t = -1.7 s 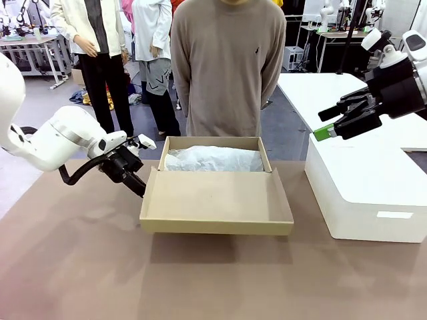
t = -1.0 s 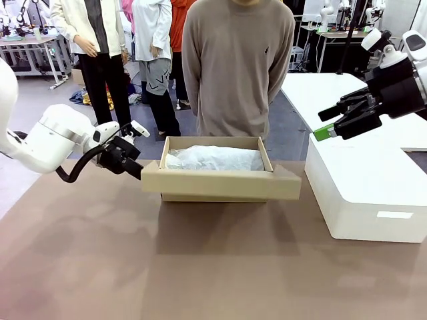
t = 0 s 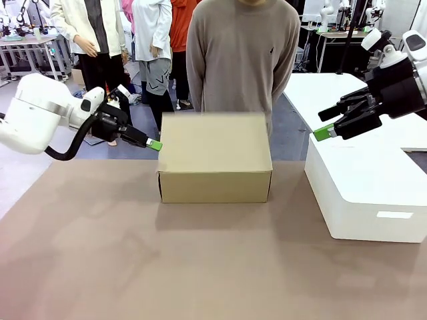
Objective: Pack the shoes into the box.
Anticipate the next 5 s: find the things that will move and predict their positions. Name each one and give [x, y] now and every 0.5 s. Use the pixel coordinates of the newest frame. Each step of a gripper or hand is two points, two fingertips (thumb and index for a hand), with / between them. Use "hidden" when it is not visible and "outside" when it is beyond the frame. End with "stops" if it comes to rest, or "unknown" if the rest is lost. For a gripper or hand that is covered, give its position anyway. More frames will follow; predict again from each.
robot's left gripper: [162, 148]/[162, 148] [159, 144]/[159, 144] [161, 144]/[161, 144] [161, 144]/[161, 144] [158, 145]/[158, 145] [141, 138]/[139, 136] [127, 144]/[120, 137] [120, 144]/[111, 133] [122, 146]/[112, 134] [122, 146]/[112, 134] [124, 139]/[114, 127]
robot's right gripper: [321, 118]/[316, 136] [321, 118]/[316, 136] [321, 118]/[316, 136] [321, 118]/[316, 136] [320, 119]/[316, 137] [299, 112]/[293, 126] [264, 113]/[260, 120] [241, 124]/[241, 125] [236, 127]/[236, 127] [237, 126]/[236, 126] [231, 129]/[231, 129]

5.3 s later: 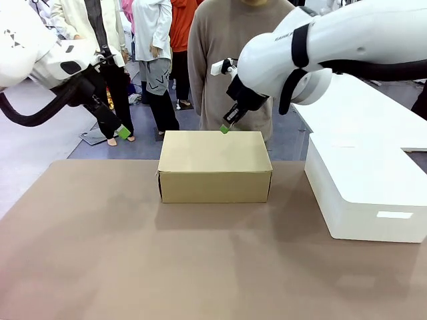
tan cardboard shoebox: [215, 167] [215, 167] [215, 169] [215, 169] [215, 169] [215, 169] [215, 169] [215, 169] [227, 147] [289, 77] [348, 97]
hand on the left: outside outside outside outside outside outside [175, 136]/[167, 144] [158, 124]/[155, 135] [177, 124]/[172, 143] [237, 67]/[246, 85] [329, 97]/[341, 106]
hand on the right: outside outside outside outside outside outside [273, 149]/[271, 156] [277, 129]/[279, 140] [271, 121]/[283, 138] [319, 48]/[330, 64] outside
robot's right gripper: [224, 130]/[224, 130] [222, 133]/[221, 133] [220, 143]/[220, 143] [220, 144]/[220, 144] [218, 129]/[218, 129] [228, 129]/[228, 129] [276, 136]/[272, 141] [303, 139]/[292, 155] [313, 142]/[297, 163] stops

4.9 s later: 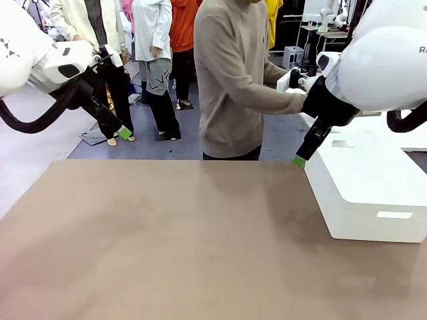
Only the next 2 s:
tan cardboard shoebox: [347, 93] [351, 110] stops
hand on the left: [324, 92]/[337, 101] [326, 118]/[336, 127] [245, 147]/[245, 156] [208, 158]/[205, 166] [205, 159]/[201, 168]

